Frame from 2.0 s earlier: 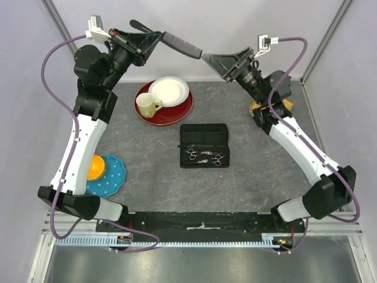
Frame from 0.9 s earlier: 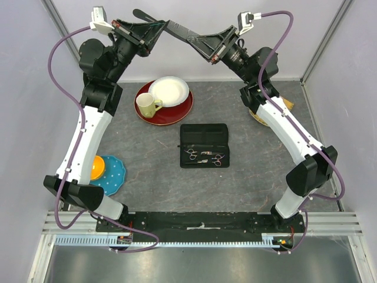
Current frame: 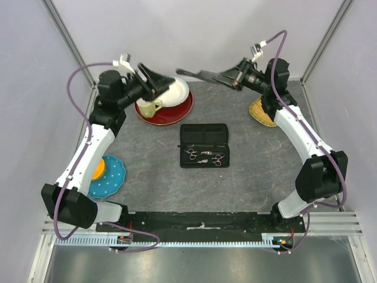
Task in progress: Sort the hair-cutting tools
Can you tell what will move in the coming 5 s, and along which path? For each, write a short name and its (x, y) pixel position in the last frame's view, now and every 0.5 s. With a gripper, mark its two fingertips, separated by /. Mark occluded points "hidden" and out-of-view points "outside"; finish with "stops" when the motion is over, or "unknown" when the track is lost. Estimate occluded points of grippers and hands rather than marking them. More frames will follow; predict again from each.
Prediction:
black comb: (203, 76) (231, 123) (230, 134) (228, 139) (224, 139) (210, 138) (206, 138) stops
robot's left gripper: (169, 86)/(174, 79) (174, 131)/(181, 126) (178, 133)/(185, 129) (178, 133)/(184, 129) (178, 135)/(183, 132) (180, 136)/(185, 132) stops
robot's right gripper: (213, 78)/(213, 78) (239, 122)/(239, 122) (238, 135)/(238, 135) (237, 139)/(237, 139) (231, 137)/(231, 137) (219, 138)/(219, 138) (212, 138)/(213, 138) (211, 134)/(219, 137) (219, 137)/(220, 137) (216, 136)/(221, 138) (222, 133)/(228, 135)

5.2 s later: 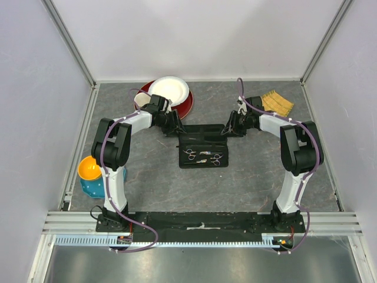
robot's left gripper: (179, 136)/(186, 132) (179, 136)/(186, 132) (179, 136)/(186, 133) (180, 136)/(186, 133) (180, 136)/(186, 133) (180, 136)/(186, 133) (180, 136)/(186, 133) (179, 136)/(185, 133) (179, 136)/(185, 133) (175, 138)/(182, 135) (177, 138)/(179, 137)
robot's right gripper: (222, 134)/(227, 135) (223, 133)/(227, 134) (222, 138)/(229, 138) (221, 139)/(226, 139) (221, 139)/(226, 139) (220, 139)/(225, 139) (220, 139)/(224, 139) (215, 137)/(219, 137) (212, 137)/(220, 137) (210, 129)/(215, 128) (210, 136)/(212, 136)

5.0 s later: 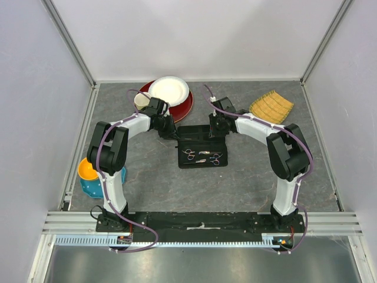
black comb: (202, 137) (201, 137) (204, 137) (204, 137) (204, 138) (204, 142) (206, 149) (207, 152) (207, 153) (206, 151) (199, 149)
black zippered scissors case: (202, 146) (202, 147) (204, 146) (204, 146) (204, 147) (205, 150) (206, 157) (208, 161) (208, 162) (207, 161) (201, 156)
robot's left gripper: (177, 138)/(180, 137) (179, 139)/(180, 138) (180, 139)/(187, 137) (175, 125)/(186, 123) (172, 120)/(183, 118) (172, 121)/(182, 119) (183, 129)/(191, 127) (194, 140)/(201, 137) (195, 141)/(201, 138) (194, 143)/(200, 141) (192, 146)/(197, 144)
robot's right gripper: (210, 136)/(212, 136) (217, 140)/(219, 140) (216, 131)/(223, 131) (212, 117)/(220, 118) (204, 118)/(211, 118) (201, 128)/(205, 128) (200, 134)/(204, 134) (222, 144)/(231, 145) (220, 187)/(221, 187) (227, 187)/(227, 187) (221, 163)/(221, 163)

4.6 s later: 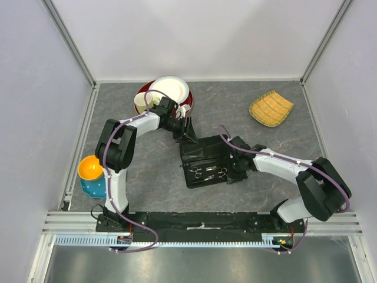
robot's left gripper: (193, 144)/(199, 142) (192, 149)/(197, 148) (194, 154)/(199, 152) (193, 152)/(199, 150) (189, 152)/(197, 150) (186, 157)/(195, 154) (187, 158)/(195, 155) (188, 157)/(196, 155) (190, 157)/(197, 154) (191, 157)/(198, 154) (191, 160)/(201, 155)
robot's right gripper: (228, 182)/(228, 182) (216, 154)/(216, 154) (214, 138)/(220, 139) (204, 156)/(213, 153) (209, 172)/(212, 172) (203, 172)/(211, 170) (192, 182)/(201, 180) (188, 185)/(194, 184) (186, 182)/(189, 182) (189, 180)/(189, 180) (192, 176)/(192, 176)

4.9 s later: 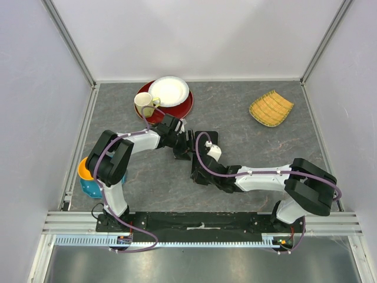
black zippered scissors case: (205, 155) (204, 154) (204, 154) (204, 154) (204, 152) (198, 137) (197, 129) (196, 130) (199, 132) (204, 135) (208, 139)
robot's left gripper: (191, 159)/(201, 154) (196, 165)/(204, 161) (199, 163)/(202, 162) (199, 163)/(202, 161) (200, 160)/(203, 159) (195, 144)/(198, 143) (194, 137)/(195, 136) (192, 141)/(193, 140) (194, 143)/(196, 142) (199, 147)/(200, 148) (203, 153)/(204, 154)
robot's right gripper: (192, 176)/(192, 176) (188, 175)/(188, 175) (187, 178)/(187, 178) (200, 189)/(200, 189) (205, 187)/(205, 187) (206, 168)/(206, 168) (210, 156)/(210, 156) (213, 141)/(213, 141) (224, 123)/(224, 123) (230, 114)/(230, 114) (228, 108)/(228, 108)

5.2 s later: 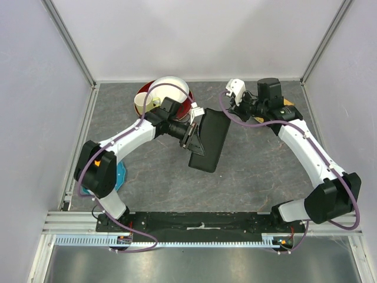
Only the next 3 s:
black zippered scissors case: (210, 140) (212, 150) (207, 151) (193, 140) (187, 147) (183, 150) (183, 150)
robot's left gripper: (205, 155)/(205, 155) (208, 169)/(209, 169) (200, 160)/(201, 160) (189, 151)/(192, 151) (176, 155)/(186, 153) (147, 135)/(165, 132) (130, 107)/(151, 102)
robot's right gripper: (229, 109)/(229, 109) (217, 107)/(217, 107) (224, 100)/(238, 89) (227, 106)/(247, 102) (228, 108)/(247, 106) (240, 106)/(261, 109) (270, 94)/(292, 105)

